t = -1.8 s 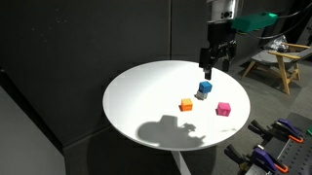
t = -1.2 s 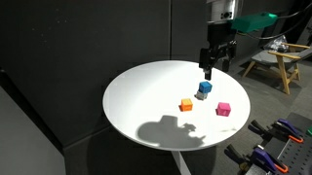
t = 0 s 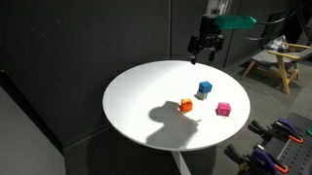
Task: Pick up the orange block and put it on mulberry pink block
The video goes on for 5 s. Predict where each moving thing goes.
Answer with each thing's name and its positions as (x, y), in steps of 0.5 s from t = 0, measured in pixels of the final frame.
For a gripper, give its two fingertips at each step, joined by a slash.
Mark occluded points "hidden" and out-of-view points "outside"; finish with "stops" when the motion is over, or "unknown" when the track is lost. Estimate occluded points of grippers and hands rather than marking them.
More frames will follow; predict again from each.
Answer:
gripper: (211, 61)/(195, 64) (208, 68)/(193, 71) (208, 73)/(194, 77) (206, 78)/(192, 81) (202, 81)/(186, 84) (202, 81)/(186, 83) (200, 83)/(185, 86) (195, 89)/(181, 91) (197, 91)/(182, 94) (196, 94)/(182, 96) (195, 96)/(181, 98)

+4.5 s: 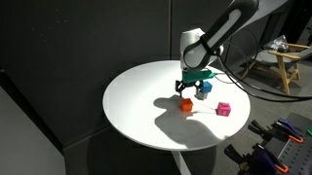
orange block: (187, 105) (187, 105) (187, 105) (187, 105) (188, 105) (188, 100) (188, 92) (196, 89) (208, 92) (212, 94) (215, 95)
gripper: (197, 93)/(182, 96) (195, 96)/(181, 98) (195, 97)/(181, 100) (195, 99)/(181, 102) (192, 100)/(183, 102) (192, 97)/(183, 99) (192, 88)/(183, 90) (201, 85)/(192, 86) (213, 89)/(203, 90) (217, 91)/(207, 93) (219, 92)/(209, 93)

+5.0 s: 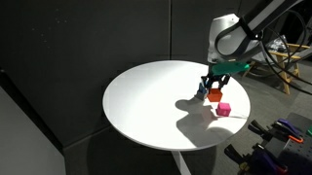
orange block: (215, 95) (215, 95) (215, 95) (216, 95) (217, 95) (219, 96) (225, 97) (227, 98) (228, 99) stops
gripper: (219, 92)/(209, 93) (220, 92)/(210, 93) (220, 92)/(210, 93) (220, 92)/(210, 93) (220, 92)/(210, 94) (223, 92)/(213, 93) (230, 93)/(219, 94) (233, 95)/(222, 96) (233, 95)/(222, 96) (233, 96)/(223, 97) (236, 96)/(221, 97)

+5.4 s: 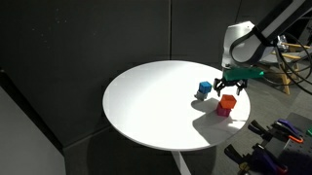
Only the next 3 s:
gripper: (237, 95)/(220, 96) (239, 89)/(221, 91) (241, 80)/(225, 85) (250, 72)/(235, 78) (263, 64)/(247, 70) (267, 59)/(252, 65) (267, 60)/(252, 65)

